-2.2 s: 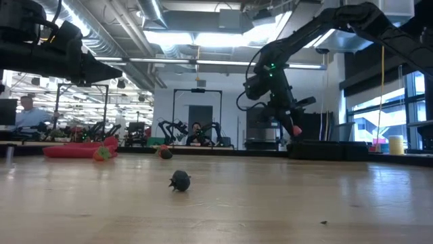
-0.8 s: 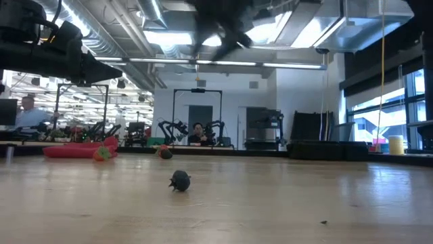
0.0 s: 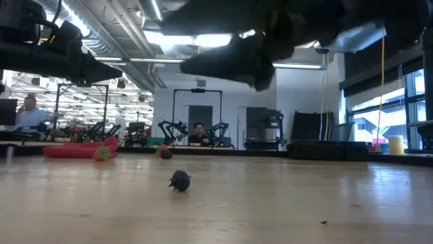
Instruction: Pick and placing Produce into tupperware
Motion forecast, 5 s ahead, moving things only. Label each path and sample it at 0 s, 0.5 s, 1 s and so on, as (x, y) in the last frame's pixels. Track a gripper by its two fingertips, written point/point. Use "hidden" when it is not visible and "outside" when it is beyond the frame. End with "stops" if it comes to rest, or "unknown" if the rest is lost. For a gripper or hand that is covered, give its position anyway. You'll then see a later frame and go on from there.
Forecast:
dark berry: (180, 181) (180, 181) (180, 181) hidden hidden hidden hidden (335, 82) (346, 105) (347, 122) (348, 127)
robot's right gripper: (163, 34)/(180, 70) (153, 108)/(173, 123) (156, 186)/(178, 181) (167, 199)/(179, 191) (174, 210)/(181, 202) (181, 141)/(186, 142) (285, 83)/(289, 84) (333, 91)/(338, 91) (338, 113)/(344, 113) (346, 131)/(351, 129) (345, 133)/(353, 131)

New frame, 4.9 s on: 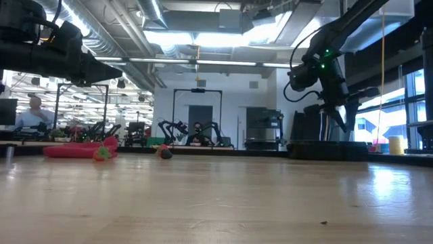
robot's left gripper: (121, 75)/(122, 74) (121, 75)/(122, 74) (121, 75)/(122, 74) (121, 75)/(122, 74) (121, 75)/(122, 74) (121, 75)/(122, 74) (121, 75)/(122, 74) (121, 74)/(122, 74) (122, 75)/(122, 71) (122, 76)/(122, 70) (123, 67)/(121, 59)
robot's right gripper: (345, 133)/(352, 131) (340, 133)/(356, 128) (272, 94)/(286, 95) (200, 62)/(211, 69) (194, 116)/(207, 115) (224, 119)/(231, 122) (235, 100)/(239, 108) (235, 102)/(239, 107) stops

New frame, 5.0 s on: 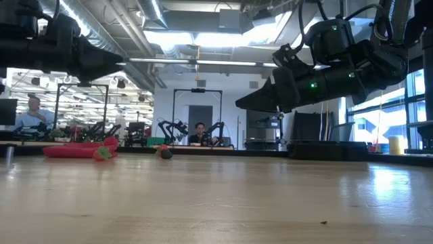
robot's left gripper: (123, 67)/(121, 59) (135, 72)/(135, 66) (159, 102)/(156, 99) (169, 126)/(169, 126) (165, 151)/(167, 151) (167, 157)/(169, 158) (168, 160)/(170, 161) (168, 160)/(169, 161) (178, 135)/(178, 135) (188, 95)/(186, 96) (188, 89)/(187, 91)
robot's right gripper: (235, 105)/(239, 106) (235, 105)/(239, 106) (235, 105)/(239, 106) (235, 105)/(239, 106) (235, 105)/(239, 106) (235, 105)/(239, 106) (235, 105)/(239, 106) (235, 105)/(239, 106) (225, 82)/(228, 97) (192, 65)/(197, 83) (192, 75)/(200, 91)

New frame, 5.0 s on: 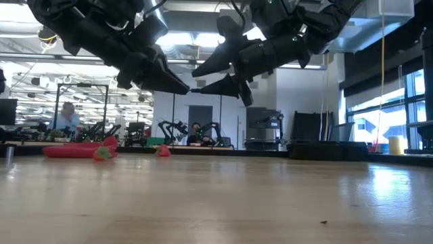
dark berry: hidden hidden hidden hidden hidden hidden (188, 70) (188, 73) (192, 106) (227, 154) (269, 157)
robot's left gripper: (188, 89)/(187, 91) (194, 75)/(193, 77) (196, 71)/(195, 72) (197, 66)/(196, 68) (197, 65)/(197, 66) (197, 65)/(196, 68) (197, 66)/(196, 67) (197, 67)/(196, 68) (195, 71)/(195, 71) (194, 74)/(194, 74) (190, 81)/(190, 82)
robot's right gripper: (192, 75)/(200, 91) (190, 70)/(197, 86) (187, 56)/(192, 75) (186, 55)/(191, 72) (187, 58)/(190, 69) (189, 61)/(190, 69) (189, 62)/(190, 68) (188, 60)/(189, 66) (188, 61)/(190, 67) (191, 70)/(192, 76) (251, 140)/(255, 145)

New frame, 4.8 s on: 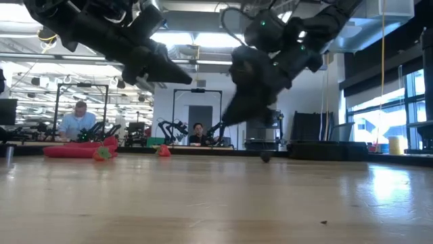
dark berry: (265, 157) (275, 157) (275, 157) hidden hidden hidden hidden (302, 110) (324, 113) (342, 124) hidden
robot's left gripper: (191, 80)/(191, 80) (185, 90)/(186, 92) (179, 99)/(180, 101) (179, 100)/(180, 102) (178, 101)/(179, 104) (177, 103)/(177, 105) (175, 105)/(176, 108) (173, 108)/(173, 111) stops
robot's right gripper: (221, 120)/(223, 125) (249, 130)/(254, 136) (258, 127)/(265, 129) (267, 154)/(274, 151) (276, 170)/(281, 165) (278, 167)/(279, 166) (271, 157)/(274, 156) (292, 119)/(295, 118) (322, 117)/(328, 115) (344, 132)/(351, 130) (343, 133)/(353, 130)

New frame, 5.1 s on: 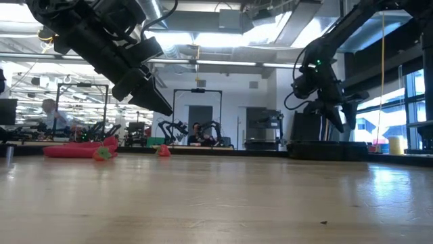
robot's left gripper: (171, 109)/(171, 113) (172, 108)/(171, 113) (171, 109)/(170, 113) (160, 107)/(161, 107) (161, 106)/(160, 106) (126, 130)/(121, 133) (111, 139)/(100, 144) (109, 155)/(94, 164) (106, 158)/(93, 165) (102, 162)/(94, 165) (101, 162)/(97, 164)
robot's right gripper: (343, 133)/(354, 130) (287, 107)/(297, 107) (206, 77)/(210, 86) (196, 96)/(198, 107) (196, 86)/(195, 97) (197, 90)/(197, 101) stops

